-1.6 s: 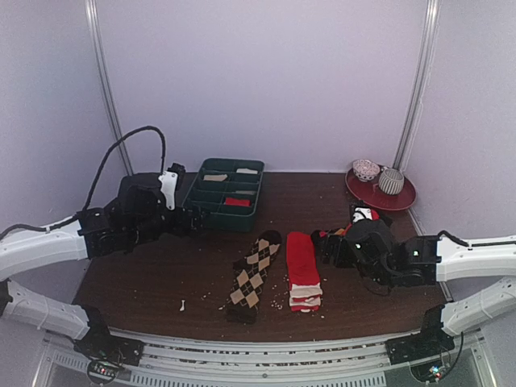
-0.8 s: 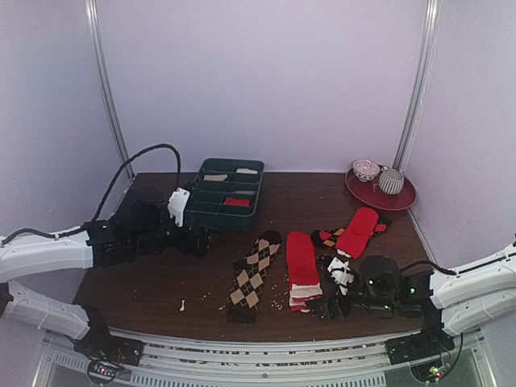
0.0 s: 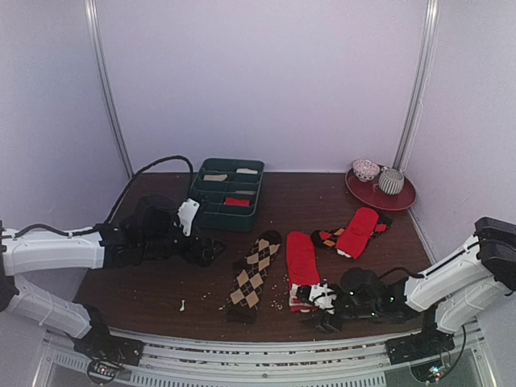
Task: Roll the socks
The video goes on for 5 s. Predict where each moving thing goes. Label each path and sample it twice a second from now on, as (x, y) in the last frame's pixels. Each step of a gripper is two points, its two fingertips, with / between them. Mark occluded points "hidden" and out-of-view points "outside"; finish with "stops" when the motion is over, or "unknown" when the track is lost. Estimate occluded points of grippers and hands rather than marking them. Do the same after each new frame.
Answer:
red sock pair with white cuffs: (303, 272) (298, 271) (296, 272) (299, 276) stops
left gripper: (218, 255)/(227, 245) (232, 276)/(239, 268) (256, 298)/(258, 292) (283, 317)/(283, 309) (291, 320)/(292, 312) (293, 314)/(294, 309) (292, 314)/(293, 310) (288, 315)/(291, 311) (284, 315)/(288, 312) (275, 309)/(282, 303) (270, 307)/(278, 297)
right gripper: (310, 324)/(300, 310) (298, 314)/(291, 306) (294, 308)/(288, 304) (298, 310)/(294, 306) (300, 308)/(295, 305) (301, 305)/(296, 302) (308, 305)/(297, 297) (311, 316)/(298, 302) (308, 321)/(296, 306) (301, 315)/(293, 307) (298, 309)/(294, 305)

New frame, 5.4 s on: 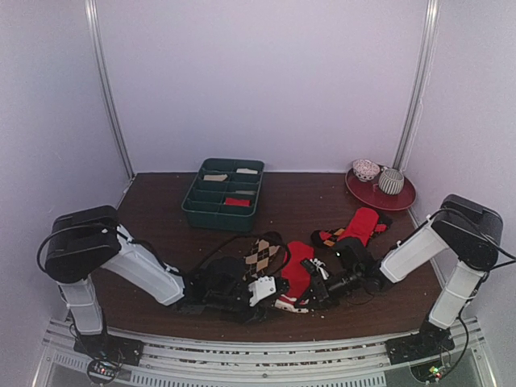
red sock pair with white cuffs: (296, 277) (296, 277) (295, 278) (288, 279) (285, 280) (285, 281) (294, 284) (296, 286) (297, 286) stops
left gripper: (277, 315)/(281, 303) (286, 311)/(291, 301) (289, 310)/(293, 303) (279, 312)/(283, 308) (276, 314)/(280, 310) (275, 315)/(279, 312) (267, 296)/(275, 288) (272, 314)/(275, 307) (280, 316)/(281, 308) (281, 318)/(283, 311) (282, 319)/(285, 314)
right gripper: (299, 308)/(295, 304) (300, 308)/(296, 304) (303, 310)/(297, 305) (312, 318)/(305, 309) (305, 322)/(294, 312) (298, 323)/(286, 314) (292, 318)/(287, 314) (293, 317)/(288, 313) (293, 318)/(289, 314) (299, 322)/(290, 316) (305, 327)/(292, 318)

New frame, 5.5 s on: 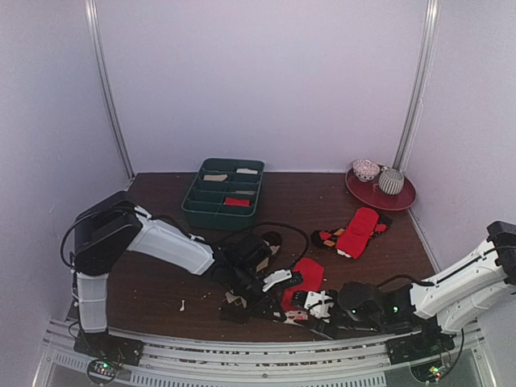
red sock pair with white cuffs: (302, 289) (302, 289) (302, 289) (315, 303) (314, 305) (314, 307) (312, 308) (297, 288) (295, 284) (294, 280) (293, 277)
left gripper: (282, 321)/(286, 318) (282, 321)/(286, 318) (282, 321)/(286, 318) (274, 311)/(285, 305) (284, 333)/(291, 324) (289, 335)/(293, 330) (287, 333)/(291, 329) (286, 316)/(290, 312) (287, 311)/(291, 308) (287, 307)/(292, 304) (286, 304)/(291, 301)
right gripper: (311, 331)/(294, 321) (309, 335)/(292, 322) (309, 335)/(292, 322) (304, 334)/(299, 329) (304, 333)/(299, 328) (303, 335)/(298, 331) (297, 337)/(292, 332) (312, 320)/(304, 311) (310, 316)/(301, 307) (308, 312)/(298, 304) (304, 309)/(294, 301)

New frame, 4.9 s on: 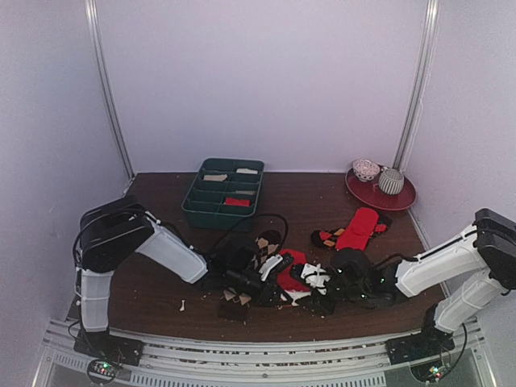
red sock pair with white cuffs: (293, 277) (292, 281) (287, 286) (285, 289) (289, 286) (289, 285) (289, 285) (289, 283) (289, 291) (288, 294) (293, 294)
left gripper: (288, 304)/(293, 301) (268, 307)/(275, 303) (268, 315)/(272, 309) (274, 317)/(276, 312) (281, 311)/(284, 307) (277, 308)/(282, 304) (276, 308)/(281, 303) (267, 306)/(273, 300) (269, 308)/(275, 303) (273, 316)/(275, 309) (280, 310)/(284, 306)
right gripper: (306, 309)/(294, 301) (295, 309)/(289, 304) (286, 314)/(281, 311) (283, 318)/(278, 314) (298, 314)/(292, 308) (310, 324)/(297, 311) (304, 322)/(290, 310) (294, 314)/(283, 305) (288, 316)/(283, 312) (288, 318)/(283, 314) (301, 318)/(293, 312)

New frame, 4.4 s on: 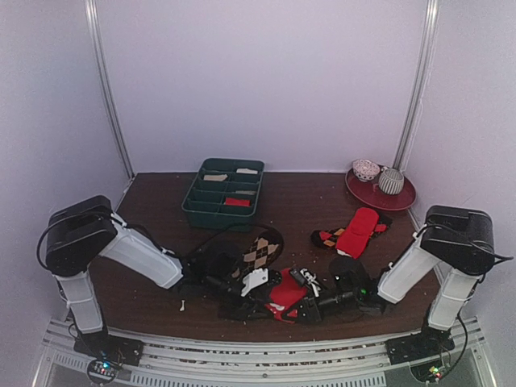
left gripper: (272, 317)/(273, 310) (280, 310)/(284, 306) (280, 309)/(284, 305) (280, 309)/(284, 305) (279, 309)/(283, 305) (274, 303)/(281, 298) (273, 310)/(278, 302) (275, 319)/(278, 312) (281, 314)/(284, 310) (285, 312)/(289, 308) (284, 311)/(288, 307)
right gripper: (286, 318)/(281, 314) (298, 316)/(292, 311) (320, 330)/(304, 315) (317, 332)/(300, 315) (312, 333)/(295, 315) (302, 328)/(292, 317) (291, 324)/(287, 320) (289, 325)/(284, 321) (302, 320)/(293, 311) (315, 323)/(301, 309) (314, 333)/(297, 318)

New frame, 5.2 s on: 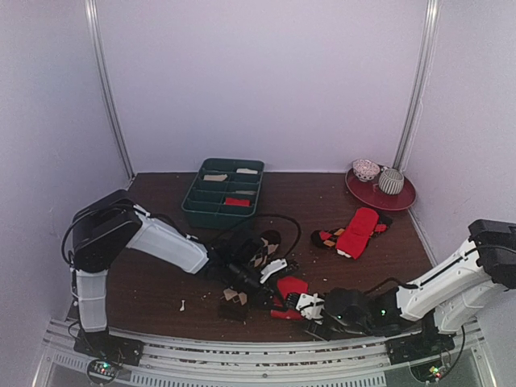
red sock pair with white cuffs: (290, 298) (288, 297) (286, 295) (281, 296) (282, 297) (286, 296) (286, 296) (286, 296) (285, 296) (278, 294) (274, 293)
left gripper: (284, 310)/(288, 306) (277, 309)/(281, 303) (267, 300)/(274, 295) (272, 310)/(274, 305) (275, 309)/(278, 305) (279, 308)/(283, 304) (279, 308)/(283, 304) (279, 308)/(283, 304) (279, 308)/(283, 304) (272, 308)/(276, 302) (269, 304)/(269, 290)
right gripper: (311, 335)/(293, 318) (310, 332)/(293, 315) (295, 316)/(289, 310) (291, 315)/(286, 311) (296, 313)/(289, 308) (316, 296)/(306, 286) (338, 287)/(328, 267) (320, 330)/(302, 312) (311, 326)/(292, 312) (300, 317)/(285, 308) (285, 309)/(277, 304)

